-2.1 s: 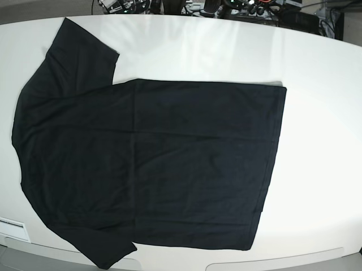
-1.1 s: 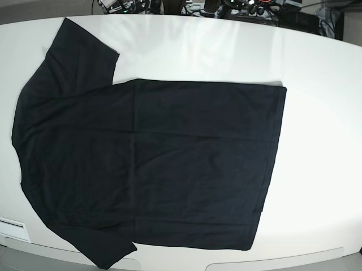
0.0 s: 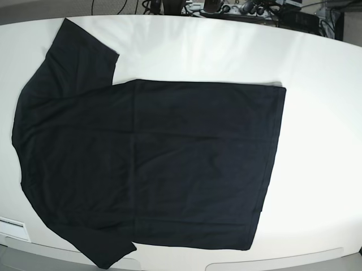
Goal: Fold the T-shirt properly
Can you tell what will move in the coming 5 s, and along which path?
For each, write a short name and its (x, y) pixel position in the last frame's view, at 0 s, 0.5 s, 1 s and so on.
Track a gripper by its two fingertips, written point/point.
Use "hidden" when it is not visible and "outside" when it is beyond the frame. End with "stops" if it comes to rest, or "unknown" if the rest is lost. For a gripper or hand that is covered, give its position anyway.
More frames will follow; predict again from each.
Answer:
black T-shirt: (139, 155) (139, 155) (139, 155) (139, 155) (138, 155) (138, 156) (138, 156) (138, 156) (138, 156) (140, 150) (144, 137)
robot's left gripper: outside outside (273, 39)/(273, 39) (283, 82)/(282, 62) (260, 93)/(261, 74) (255, 87)/(255, 86) (255, 87)/(255, 86) (255, 87)/(255, 86) (255, 88)/(255, 87) (265, 93)/(265, 92) (268, 78)/(269, 77)
robot's right gripper: outside outside outside outside outside (77, 42)/(76, 43) (75, 70)/(74, 70) (74, 57)/(55, 68) (62, 68)/(59, 69) (51, 77)/(50, 78) (57, 49)/(56, 50)

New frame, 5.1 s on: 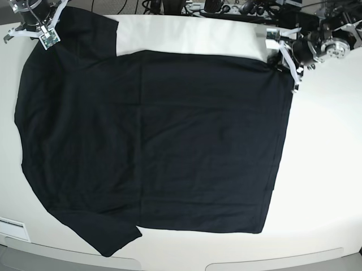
black T-shirt: (145, 134) (141, 123) (140, 124) (141, 146) (141, 147) (140, 147) (140, 147) (140, 146) (136, 124) (139, 115) (142, 105)
robot's left gripper: (269, 72)/(269, 71) (268, 47)/(268, 46) (266, 101)/(266, 100) (273, 129)/(272, 129) (271, 139)/(271, 138) (269, 151)/(259, 137) (265, 151)/(265, 151) (249, 136)/(249, 136) (249, 108)/(248, 108) (256, 75)/(256, 75) (267, 90)/(267, 90)
robot's right gripper: (57, 42)/(56, 43) (53, 8)/(51, 9) (42, 62)/(41, 63) (40, 113)/(38, 114) (39, 126)/(38, 126) (32, 139)/(16, 143) (41, 128)/(40, 128) (56, 111)/(55, 112) (49, 84)/(49, 84) (46, 58)/(45, 58) (37, 66)/(37, 66)

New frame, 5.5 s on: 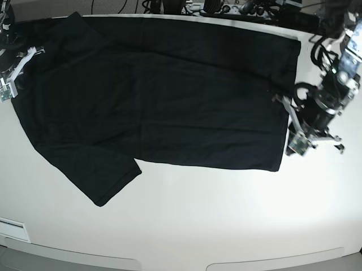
black T-shirt: (145, 96) (145, 96) (145, 96) (145, 96) (145, 96) (145, 96) (147, 98) (150, 95) (150, 82) (149, 71) (149, 67)
robot's left gripper: (287, 153)/(287, 153) (306, 167)/(294, 169) (268, 158)/(259, 159) (263, 156)/(262, 157) (262, 155)/(261, 156) (261, 155)/(261, 155) (262, 169)/(262, 169) (254, 180)/(253, 179) (271, 147)/(270, 147) (278, 120)/(278, 119) (282, 109)/(282, 108)
robot's right gripper: (26, 88)/(26, 89) (28, 89)/(27, 89) (28, 90)/(28, 91) (25, 146)/(10, 148) (50, 171)/(40, 169) (71, 170)/(62, 167) (68, 177)/(67, 177) (60, 146)/(59, 147) (40, 121)/(39, 122) (39, 100)/(38, 101) (40, 94)/(39, 95)

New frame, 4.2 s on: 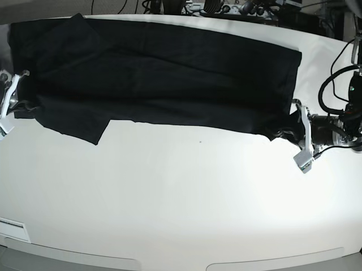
black T-shirt: (149, 76) (149, 68) (148, 66) (149, 64) (150, 63) (150, 63) (152, 65) (128, 75) (122, 77) stops
robot's left gripper: (271, 135)/(270, 134) (282, 115)/(282, 114) (280, 106)/(279, 104) (276, 79)/(276, 78) (285, 90)/(279, 74) (283, 106)/(275, 89) (300, 132)/(290, 116) (295, 102)/(285, 87) (306, 102)/(293, 94) (290, 76)/(277, 74) (257, 81)/(244, 78)
robot's right gripper: (40, 108)/(39, 109) (35, 99)/(34, 100) (41, 87)/(40, 88) (38, 78)/(37, 79) (41, 71)/(31, 81) (63, 86)/(62, 86) (76, 82)/(76, 82) (51, 94)/(50, 94) (51, 100)/(40, 101) (54, 102)/(41, 103) (55, 101)/(41, 103)

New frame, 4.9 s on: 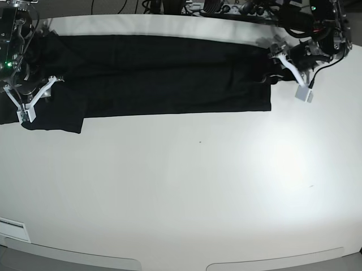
black T-shirt: (122, 77) (122, 77) (155, 88) (150, 91) (123, 89) (115, 89) (115, 87) (115, 85) (127, 87) (130, 88) (130, 88)
robot's left gripper: (266, 78)/(253, 76) (250, 85)/(249, 85) (286, 106)/(285, 106) (272, 113)/(271, 113) (213, 108)/(213, 108) (174, 108)/(173, 107) (170, 108)/(157, 96) (172, 108)/(172, 107) (194, 106)/(194, 106) (199, 107)/(199, 107) (199, 106)/(199, 106)
robot's right gripper: (55, 101)/(41, 103) (56, 103)/(42, 105) (51, 118)/(50, 118) (58, 94)/(57, 94) (59, 91)/(58, 92) (59, 91)/(58, 91) (64, 89)/(52, 92) (65, 95)/(52, 100) (27, 114)/(8, 114) (38, 82)/(30, 78) (76, 81)/(69, 81)

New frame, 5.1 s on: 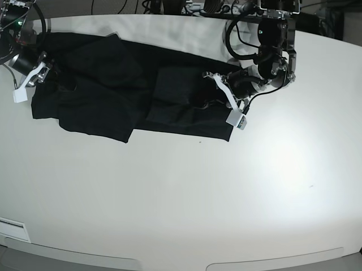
black T-shirt: (130, 88) (96, 92) (81, 96) (103, 95) (129, 91) (139, 87) (140, 84) (140, 85) (139, 86) (140, 107) (141, 123)
robot's left gripper: (199, 106)/(198, 106) (199, 129)/(192, 122) (214, 114)/(206, 107) (194, 97)/(185, 88) (195, 100)/(186, 91) (202, 102)/(193, 93) (234, 124)/(233, 123) (156, 78)/(156, 78) (136, 62)/(136, 62) (167, 132)/(167, 131) (190, 182)/(190, 182)
robot's right gripper: (77, 81)/(69, 82) (59, 89)/(57, 89) (36, 120)/(33, 122) (87, 103)/(84, 106) (158, 66)/(145, 91) (169, 63)/(161, 93) (138, 123)/(137, 124) (134, 149)/(134, 149) (137, 130)/(136, 131) (103, 103)/(103, 104) (74, 125)/(73, 125)

